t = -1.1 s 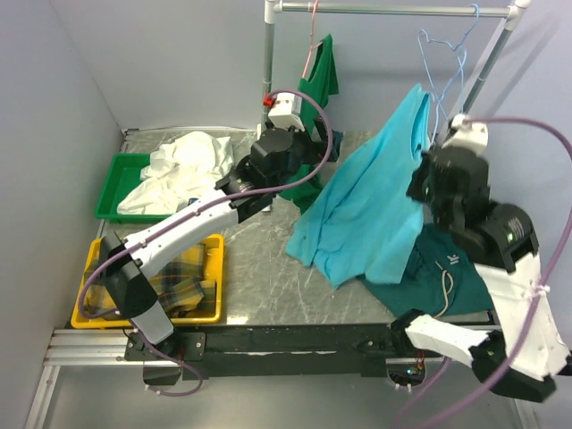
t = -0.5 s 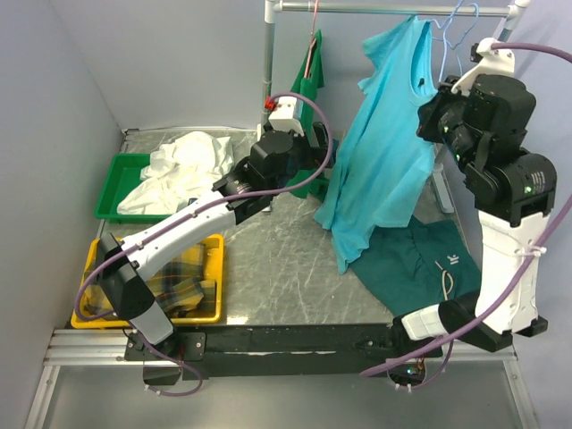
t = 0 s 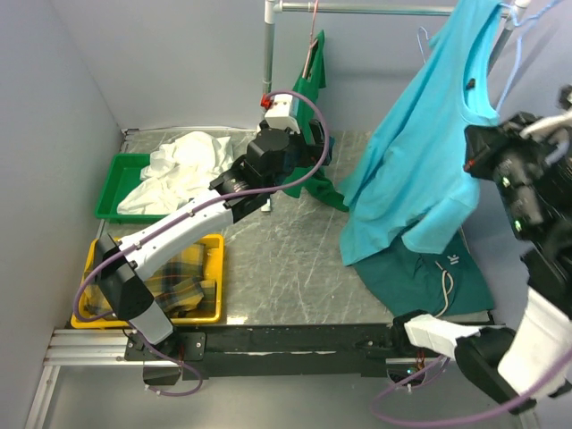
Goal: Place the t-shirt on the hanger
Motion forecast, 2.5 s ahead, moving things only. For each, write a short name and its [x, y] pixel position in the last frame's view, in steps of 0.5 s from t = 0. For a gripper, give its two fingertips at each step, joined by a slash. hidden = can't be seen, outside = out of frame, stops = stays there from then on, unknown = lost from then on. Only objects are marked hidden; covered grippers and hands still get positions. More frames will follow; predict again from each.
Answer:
turquoise t-shirt: [422, 147] [385, 179] [372, 165] [364, 161] [359, 162] [355, 165]
light blue wire hanger: [499, 61] [408, 89] [390, 75] [378, 70] [375, 72] [371, 77]
robot's left gripper: [301, 138]/[333, 138] [300, 139]/[332, 139] [300, 136]/[332, 138] [296, 140]/[327, 143] [265, 151]/[297, 153] [237, 195]/[269, 195]
robot's right gripper: [466, 121]/[466, 121] [400, 141]/[401, 141] [380, 106]/[381, 106] [372, 113]/[373, 114] [359, 120]/[392, 124] [369, 194]/[399, 198]

